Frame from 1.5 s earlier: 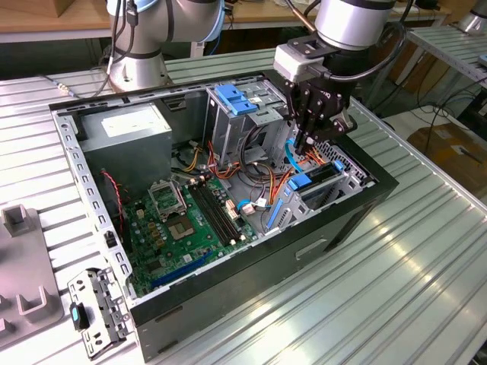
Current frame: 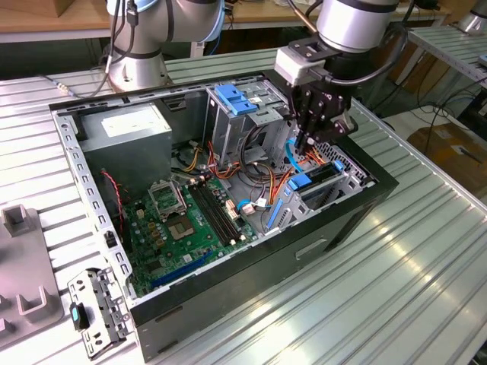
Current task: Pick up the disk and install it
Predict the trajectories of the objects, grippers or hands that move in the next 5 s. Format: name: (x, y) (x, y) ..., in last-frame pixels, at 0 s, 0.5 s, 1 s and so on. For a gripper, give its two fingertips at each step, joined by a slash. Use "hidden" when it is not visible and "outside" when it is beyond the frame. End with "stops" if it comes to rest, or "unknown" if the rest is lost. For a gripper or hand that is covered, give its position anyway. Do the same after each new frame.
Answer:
gripper: (303, 146)/(305, 148) (307, 149)/(309, 152) (315, 155)/(318, 158) (318, 158)/(321, 161) (319, 159)/(322, 162) (318, 157)/(321, 160) (318, 157)/(321, 160) (318, 157)/(321, 160) (318, 157)/(320, 160) (319, 161)/(321, 164) (319, 162)/(321, 165)

